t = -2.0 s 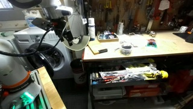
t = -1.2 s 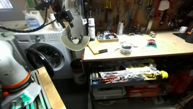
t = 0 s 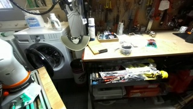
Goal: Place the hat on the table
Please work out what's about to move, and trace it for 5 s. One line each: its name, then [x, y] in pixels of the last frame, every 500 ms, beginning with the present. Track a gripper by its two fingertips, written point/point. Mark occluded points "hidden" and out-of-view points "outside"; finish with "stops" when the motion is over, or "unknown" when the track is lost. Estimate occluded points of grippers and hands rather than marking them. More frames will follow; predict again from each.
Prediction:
olive wide-brimmed hat: [75, 43] [75, 43] [75, 43] [75, 43] [75, 43] [75, 43] [75, 42] [75, 40] [75, 38] [75, 40] [78, 40]
gripper: [73, 10]/[68, 14] [67, 2]/[66, 6] outside/[72, 2] outside/[75, 2] [79, 2]/[76, 4] [79, 3]/[78, 4] [79, 4]/[79, 4] [79, 1]/[79, 2] outside outside outside

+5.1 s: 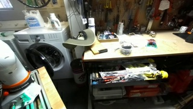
olive wide-brimmed hat: [79, 40] [76, 39] [80, 38] [82, 38] [83, 38] [90, 39] [93, 40] [95, 43] [98, 47] [99, 44] [102, 42]

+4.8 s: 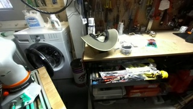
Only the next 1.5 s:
olive wide-brimmed hat: [101, 41] [103, 45] stops
gripper: outside outside [104, 1]/[101, 4] [98, 4]/[95, 8]

